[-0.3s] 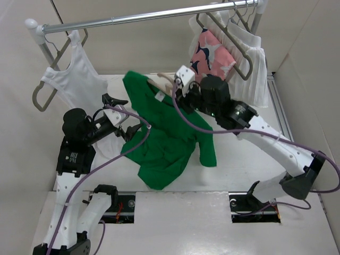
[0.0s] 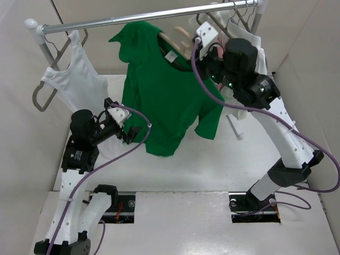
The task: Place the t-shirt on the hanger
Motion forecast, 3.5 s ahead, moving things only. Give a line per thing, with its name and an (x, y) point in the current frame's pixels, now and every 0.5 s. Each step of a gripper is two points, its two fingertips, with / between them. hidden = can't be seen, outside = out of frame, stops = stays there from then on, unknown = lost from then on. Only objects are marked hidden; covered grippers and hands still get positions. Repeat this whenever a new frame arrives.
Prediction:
green t-shirt: (166, 90) (179, 81) (192, 72) (201, 64) (202, 67) (206, 79) (203, 73) (205, 74)
beige hanger: (182, 49) (196, 39) (210, 28) (218, 19) (219, 25) (218, 33) (215, 31) (216, 32)
robot's left gripper: (127, 107)/(142, 126) (127, 112)/(142, 130) (126, 114)/(142, 132) (126, 115)/(142, 133) (126, 116)/(142, 134) (126, 117)/(142, 134) (121, 125)/(139, 138) (116, 129)/(135, 140)
robot's right gripper: (188, 59)/(189, 58) (205, 50)/(206, 49) (217, 39)/(218, 38) (216, 33)/(217, 33) (217, 39)/(219, 38) (203, 54)/(227, 40) (213, 124)/(233, 112) (215, 161)/(233, 155)

